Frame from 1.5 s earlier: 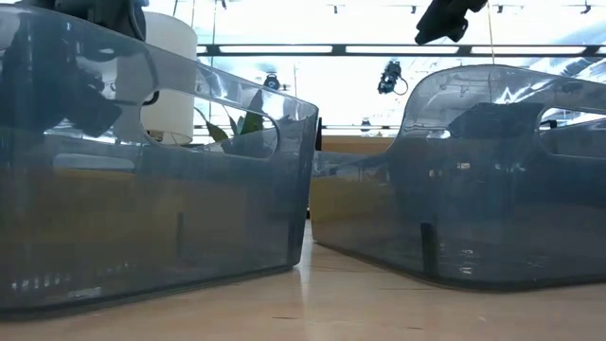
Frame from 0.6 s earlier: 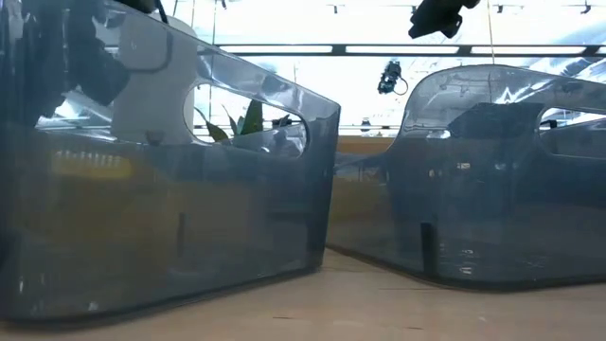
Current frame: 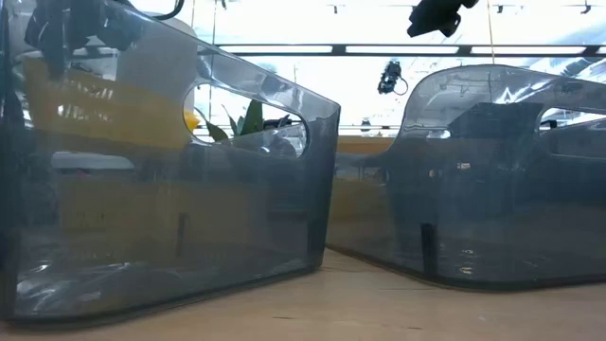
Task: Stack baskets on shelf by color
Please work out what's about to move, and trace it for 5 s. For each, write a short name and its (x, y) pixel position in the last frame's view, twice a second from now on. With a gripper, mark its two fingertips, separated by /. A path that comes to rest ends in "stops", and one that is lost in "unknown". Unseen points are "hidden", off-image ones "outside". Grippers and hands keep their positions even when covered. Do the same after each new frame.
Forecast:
yellow plastic basket: (109, 109) (117, 128) (126, 148) (120, 174) (112, 197) stops
yellow plastic basket: (220, 208) (220, 208) (220, 208) (220, 208) (220, 208) (220, 208) (220, 208) (220, 208) (220, 208) (219, 188) (217, 138)
robot's left gripper: (53, 76)/(54, 75) (88, 73)/(90, 72) (96, 115)/(98, 114) (72, 138)/(75, 138) (55, 140)/(82, 133) (155, 134)/(171, 121) (205, 161)/(214, 150) (207, 170)/(205, 167) (189, 214)/(188, 214) (209, 188)/(209, 188) (226, 116)/(226, 116)
robot's right gripper: (409, 20)/(406, 34) (411, 16)/(407, 30) (412, 14)/(407, 28) (415, 11)/(408, 26) (417, 7)/(409, 22) (416, 9)/(408, 24) (411, 9)/(406, 25) (406, 10)/(403, 26) (401, 11)/(399, 27) (396, 13)/(394, 28) (397, 12)/(394, 28)

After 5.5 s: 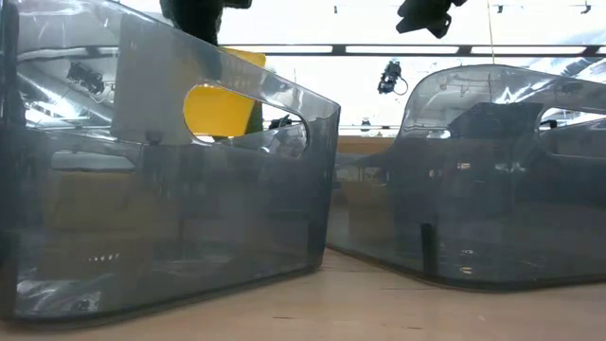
yellow plastic basket: (214, 91) (159, 85) (126, 101) (110, 159) (111, 172) (112, 178) (112, 186) (112, 193) stops
robot's left gripper: (216, 74)/(216, 74) (155, 71)/(155, 71) (110, 102)/(110, 102) (97, 153)/(97, 153) (105, 155)/(105, 155) (112, 163)/(104, 164) (119, 120)/(108, 109) (28, 54)/(20, 27) outside outside outside
robot's right gripper: (398, 13)/(395, 29) (399, 15)/(397, 31) (395, 11)/(392, 26) (396, 8)/(393, 24) (390, 21)/(391, 33) (381, 12)/(384, 25) outside/(370, 4) outside outside stops

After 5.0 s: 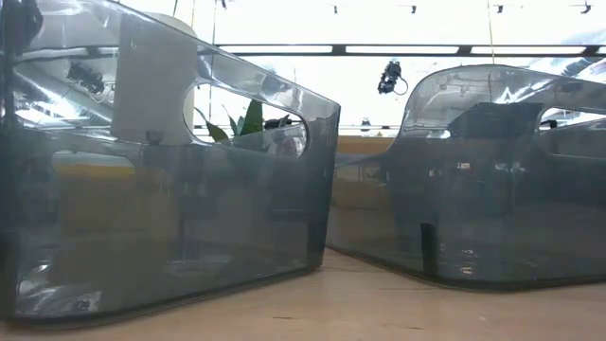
translucent gray bin: (163, 167) (163, 167) (163, 167) (163, 167) (163, 167) (166, 163) (163, 169) (148, 172) (152, 171) stops
translucent gray bin: hidden hidden hidden hidden hidden (136, 27) (161, 62) (151, 109) (157, 112) stops
robot's left gripper: outside outside outside outside outside (117, 84)/(118, 84) (102, 136)/(103, 136) (107, 148)/(117, 137) (201, 116)/(209, 95) (255, 96)/(261, 82) (305, 108)/(312, 91)
robot's right gripper: outside outside outside outside outside outside outside outside (358, 37)/(360, 50) (364, 68)/(366, 85) (387, 41)/(392, 58)

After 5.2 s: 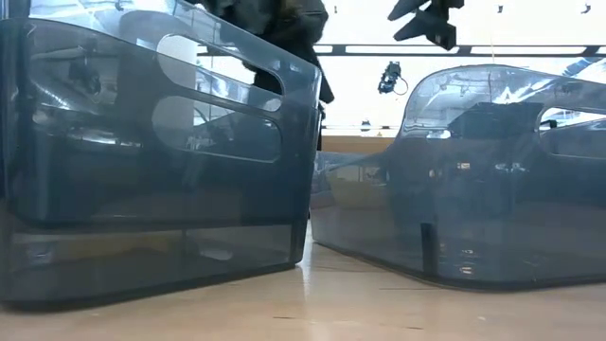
translucent gray bin: (478, 182) (478, 182) (472, 172) (440, 125) (367, 79) (294, 33) (245, 20) (225, 18) (180, 16) (161, 28) (160, 49)
robot's left gripper: (323, 116)/(331, 103) (354, 165)/(370, 150) (347, 201)/(352, 199) (340, 177)/(341, 176) (313, 114)/(314, 114) (255, 68)/(256, 68) (199, 72)/(199, 71) (178, 58)/(179, 58) (116, 33)/(117, 32) (111, 45)/(112, 44) (124, 77)/(125, 77)
robot's right gripper: (388, 21)/(392, 40) outside/(393, 14) outside/(391, 9) outside/(391, 9) outside/(392, 7) outside/(390, 3) outside/(390, 4) outside/(389, 6) outside/(387, 6) outside/(383, 1) outside

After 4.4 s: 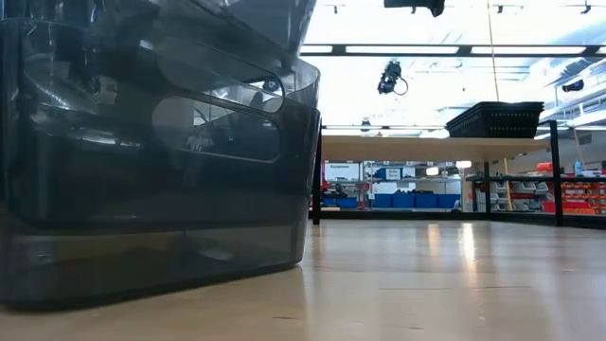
translucent gray bin: (153, 170) (155, 170) (157, 170) (159, 170) (164, 170) (189, 155) (251, 95) (290, 74) (324, 63) (358, 51) (352, 64)
translucent gray bin: (161, 24) (160, 45) (160, 66) (160, 81) (166, 82) (190, 73) (253, 48) (291, 41) (323, 39) (355, 37) (348, 51)
translucent gray bin: (159, 114) (160, 115) (161, 116) (162, 118) (167, 119) (190, 108) (252, 69) (290, 56) (323, 50) (356, 44) (350, 57)
robot's left gripper: (110, 40)/(110, 39) (120, 71)/(121, 70) (122, 92)/(132, 86) (138, 110)/(144, 106) (113, 141)/(121, 131) (110, 165)/(120, 155) (179, 145)/(180, 144) (266, 68)/(267, 66) (299, 41)/(299, 40) (330, 59)/(330, 58) (322, 65)/(323, 65)
robot's right gripper: outside/(383, 2) outside outside outside outside outside outside outside outside outside outside

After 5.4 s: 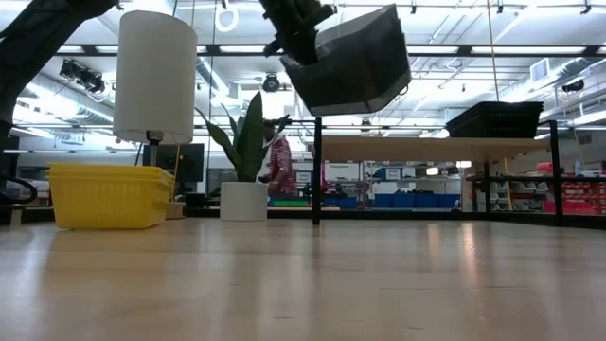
translucent gray bin: (348, 66) (351, 63) (352, 58) (353, 52) (382, 51) (410, 50) (421, 57) (426, 79) (427, 89) (429, 95) (426, 96)
translucent gray bin: (345, 53) (347, 50) (349, 44) (350, 38) (379, 37) (408, 36) (418, 42) (423, 66) (426, 77) (428, 83) (426, 85)
translucent gray bin: (347, 60) (349, 57) (350, 51) (351, 45) (380, 44) (409, 43) (419, 49) (424, 72) (426, 83) (428, 89) (426, 91)
robot's left gripper: (316, 70)/(316, 70) (316, 70)/(317, 69) (318, 68)/(319, 67) (322, 64)/(327, 61) (313, 52)/(331, 39) (316, 17)/(328, 7) (334, 1)/outside (323, 4)/outside outside stops
robot's right gripper: outside (359, 11)/(369, 19) (360, 38)/(367, 41) (366, 41)/(367, 42) (376, 47)/(377, 47) (420, 42)/(421, 42) (431, 40)/(432, 40) (436, 68)/(437, 68) (446, 84)/(448, 84) stops

